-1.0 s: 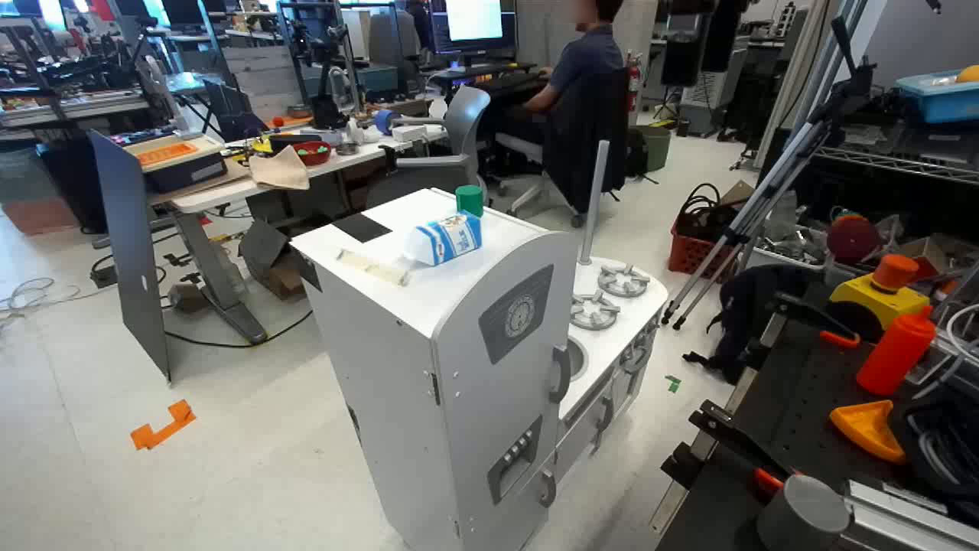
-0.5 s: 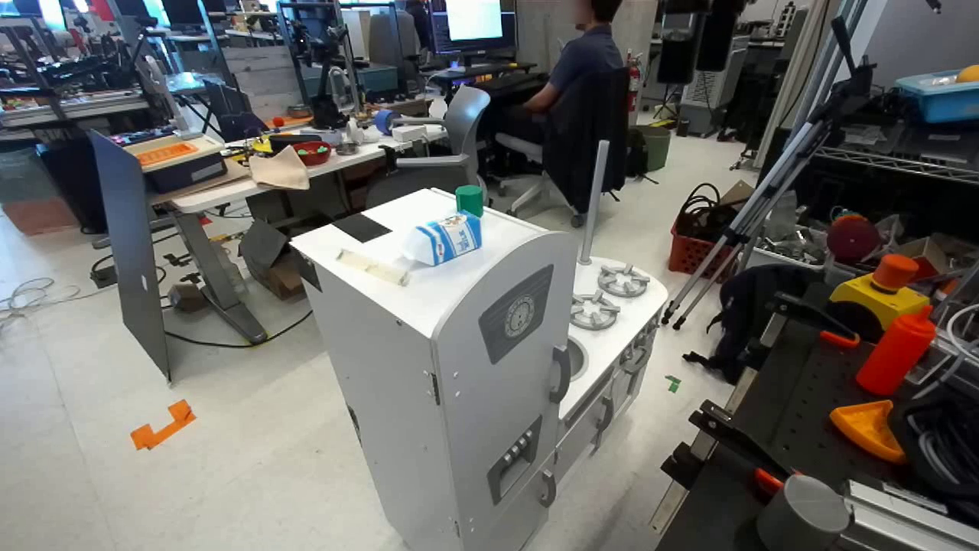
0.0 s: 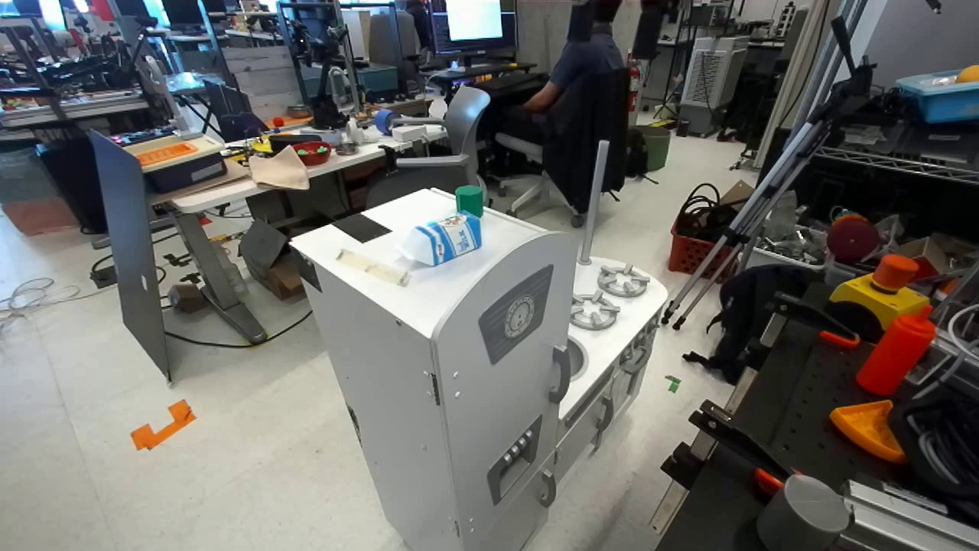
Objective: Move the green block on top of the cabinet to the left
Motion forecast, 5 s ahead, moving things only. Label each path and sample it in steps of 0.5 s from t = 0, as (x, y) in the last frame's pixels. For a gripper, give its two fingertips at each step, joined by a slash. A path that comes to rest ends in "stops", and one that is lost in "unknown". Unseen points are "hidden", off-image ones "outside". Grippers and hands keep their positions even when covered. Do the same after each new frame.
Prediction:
green cylindrical block: (470, 202) (470, 202) (470, 202) (470, 202) (470, 202) (460, 200) (431, 195) (401, 190) (397, 206) (405, 232) (405, 234)
gripper: (641, 58)/(582, 44) (538, 130)/(472, 114) (492, 161)/(431, 144) (501, 190)/(445, 179) (501, 207)/(447, 197) (486, 213)/(457, 210) (465, 199)/(438, 196) (416, 194)/(385, 191) (416, 234)/(385, 234) (428, 245)/(390, 247) (434, 224)/(365, 227)

